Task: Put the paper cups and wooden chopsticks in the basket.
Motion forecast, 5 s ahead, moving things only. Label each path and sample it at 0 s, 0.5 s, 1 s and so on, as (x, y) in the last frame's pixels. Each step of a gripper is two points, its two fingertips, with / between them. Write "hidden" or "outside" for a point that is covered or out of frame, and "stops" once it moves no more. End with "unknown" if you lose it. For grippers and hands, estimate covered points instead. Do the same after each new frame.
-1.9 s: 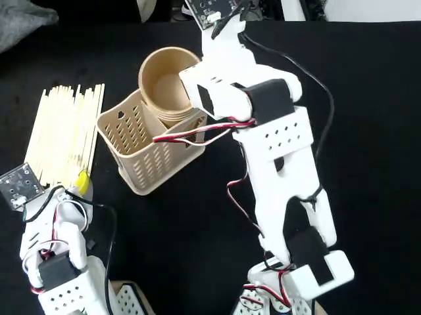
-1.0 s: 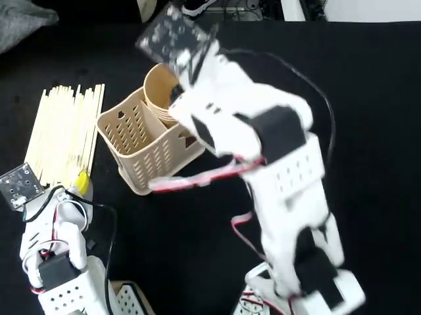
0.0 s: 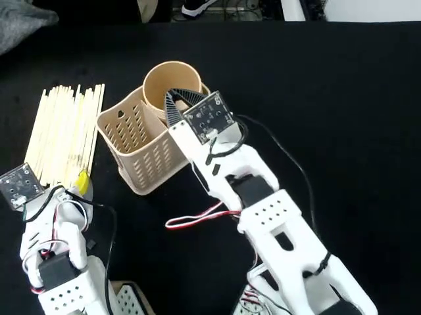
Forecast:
stack of paper cups: (172, 94) (173, 95) (174, 94) (174, 94) (174, 94) (174, 94) (183, 105) (192, 116) (201, 127) stops
beige plastic basket: (154, 136) (154, 136) (154, 136) (154, 136) (154, 136) (154, 136) (161, 140) (168, 144) (174, 147) stops
left gripper: (76, 172)/(84, 170) (76, 172)/(84, 170) (71, 172)/(83, 169) (16, 173)/(53, 146) (49, 155)/(87, 139) (82, 136)/(121, 133) (87, 128)/(129, 122) (91, 120)/(137, 112) (95, 112)/(145, 102) (30, 108)/(70, 104) (45, 136)/(93, 140)
right gripper: (168, 93)/(173, 90) (168, 94)/(173, 91) (182, 79)/(187, 76) (275, 104)/(282, 102) (269, 118)/(275, 117) (264, 133)/(268, 131) stops

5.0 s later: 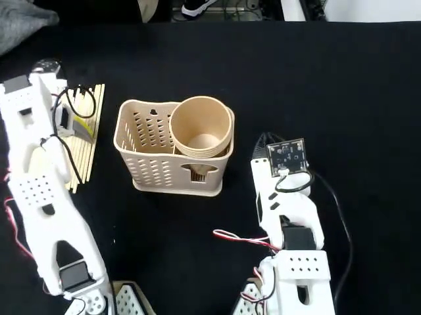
pile of wooden chopsticks: (63, 136) (57, 135) (55, 133) (54, 133) (54, 133) (57, 135) stops
pair of wooden chopsticks: (76, 136) (68, 131) (65, 125) (58, 118) (56, 115) (53, 110) (59, 99) (71, 115) (91, 148) (95, 152) (91, 152)
pair of wooden chopsticks: (83, 136) (72, 131) (69, 125) (62, 118) (61, 119) (68, 131) (84, 159) (88, 165) (89, 164) (103, 150) (103, 149)
left gripper: (45, 136)/(93, 140) (58, 131)/(79, 136) (56, 124)/(74, 128) (49, 111)/(67, 115) (48, 110)/(65, 113) (47, 108)/(63, 111) (54, 106)/(66, 106) (66, 119)/(76, 119) (74, 136)/(99, 136) (71, 139)/(98, 140) (69, 143)/(90, 145)

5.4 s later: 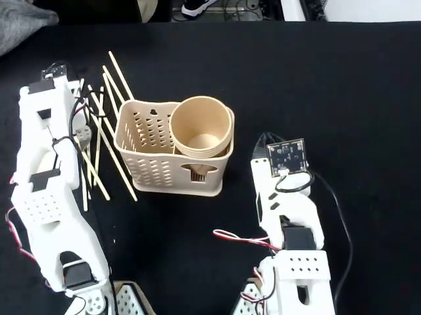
pair of wooden chopsticks: (87, 152) (87, 152) (87, 152) (88, 152) (84, 150) (79, 148) (79, 147) (79, 147) (78, 146) (74, 143) (70, 140)
left gripper: (67, 146)/(83, 148) (68, 143)/(89, 146) (70, 141)/(95, 144) (72, 144)/(96, 148) (73, 145)/(93, 148) (74, 141)/(87, 143) (74, 139)/(84, 141) (75, 139)/(84, 141) (74, 139)/(83, 140) (70, 135)/(79, 136) (67, 131)/(75, 131)

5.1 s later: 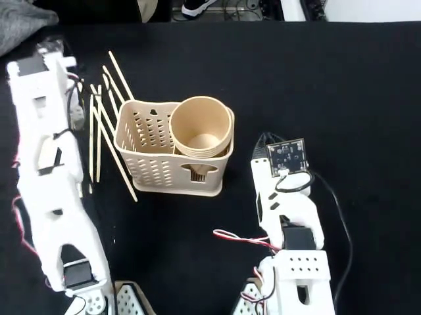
pair of wooden chopsticks: (70, 139) (53, 108) (60, 81) (105, 90) (141, 108) (165, 121) (169, 123) stops
pair of wooden chopsticks: (103, 148) (103, 148) (103, 148) (103, 148) (103, 148) (103, 148) (103, 148) (102, 148) (100, 148) (96, 145) (91, 141)
left gripper: (66, 130)/(74, 131) (46, 100)/(55, 98) (55, 78)/(67, 74) (79, 83)/(98, 78) (58, 89)/(89, 85) (61, 108)/(94, 100) (85, 130)/(111, 118) (89, 132)/(110, 124) (89, 131)/(102, 126) (84, 127)/(96, 123) (76, 122)/(88, 119)

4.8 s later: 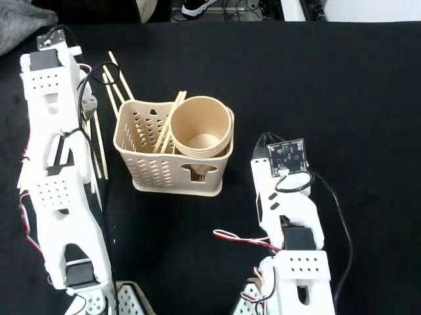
pair of wooden chopsticks: (92, 142) (90, 141) (91, 140) (93, 139) (91, 139) (89, 139) (84, 138) (78, 137) (78, 135) (74, 126) (62, 105)
left gripper: (78, 123)/(89, 121) (74, 119)/(87, 116) (76, 123)/(92, 122) (79, 130)/(98, 130) (80, 133)/(97, 133) (82, 134)/(93, 135) (78, 136)/(89, 137) (75, 138)/(86, 140) (75, 139)/(85, 140) (70, 131)/(80, 131) (59, 100)/(70, 97)

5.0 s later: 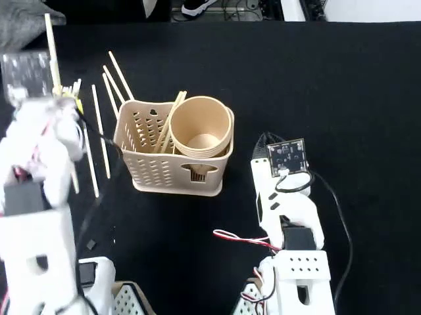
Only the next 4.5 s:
pair of wooden chopsticks: (62, 105) (71, 100) (57, 108) (75, 105) (85, 95) (98, 83) (127, 80) (139, 104) (149, 124) (150, 124)
left gripper: (59, 100)/(70, 97) (61, 91)/(76, 88) (40, 100)/(56, 93) (66, 102)/(80, 97) (77, 93)/(93, 88) (88, 77)/(105, 73) (117, 69)/(131, 67) (116, 94)/(138, 91) (86, 112)/(121, 107) (50, 126)/(83, 124)

